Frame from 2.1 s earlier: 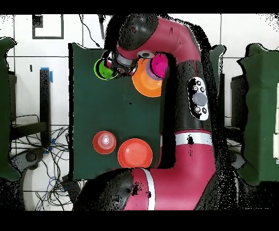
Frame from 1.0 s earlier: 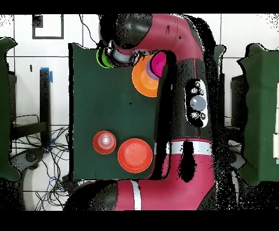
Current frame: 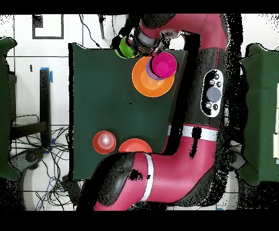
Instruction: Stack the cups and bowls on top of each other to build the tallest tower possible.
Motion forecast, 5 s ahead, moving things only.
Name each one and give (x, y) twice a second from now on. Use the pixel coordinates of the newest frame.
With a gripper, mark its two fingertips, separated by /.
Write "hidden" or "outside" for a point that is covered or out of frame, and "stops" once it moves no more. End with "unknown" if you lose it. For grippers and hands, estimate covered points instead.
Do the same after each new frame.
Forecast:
green cup: (126, 47) (134, 51) (136, 54) (137, 53) (139, 49) (146, 47) (147, 44) (144, 40) (146, 37) (148, 36) (150, 37)
gripper: (138, 54)/(138, 54) (143, 58)/(143, 58) (145, 62)/(145, 62) (145, 61)/(145, 61) (149, 57)/(149, 57) (157, 55)/(157, 55) (156, 51)/(156, 51) (155, 48)/(155, 48) (157, 45)/(157, 45) (159, 44)/(159, 44) (160, 45)/(160, 45)

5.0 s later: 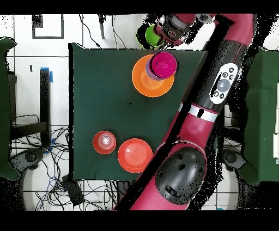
green cup: (150, 37) (146, 38) (148, 40) (153, 43) (155, 47) (154, 49) (157, 51) (160, 52) (161, 52) (162, 54) (162, 55)
gripper: (160, 45)/(160, 45) (157, 46)/(157, 46) (159, 48)/(159, 48) (165, 50)/(165, 50) (164, 55)/(164, 55) (163, 57)/(163, 57) (166, 58)/(166, 58) (168, 59)/(168, 59) (168, 59)/(168, 59) (170, 61)/(170, 61) (171, 64)/(171, 64)

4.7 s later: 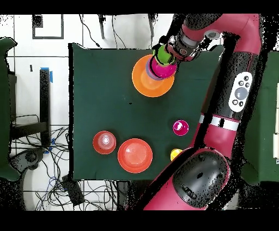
green cup: (163, 54) (161, 56) (158, 55) (159, 56) (163, 59) (163, 60) (164, 61) (163, 62) stops
gripper: (171, 62)/(171, 62) (169, 63)/(169, 63) (165, 62)/(165, 62) (166, 62)/(166, 62) (169, 65)/(169, 65) (169, 66)/(169, 66) (171, 68)/(171, 68) (170, 68)/(170, 68) (169, 68)/(169, 68) (166, 68)/(167, 69) (162, 67)/(171, 71)

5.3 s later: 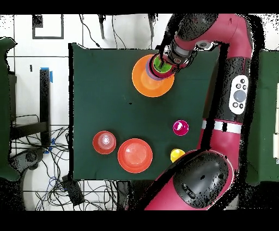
gripper: (162, 67)/(171, 71) (162, 66)/(171, 70) (162, 61)/(171, 65) (158, 58)/(168, 63) (145, 55)/(155, 59) (129, 57)/(140, 60) (119, 63)/(130, 65) (116, 67)/(126, 70) (124, 72)/(133, 76) (128, 77)/(137, 81) (131, 79)/(139, 82)

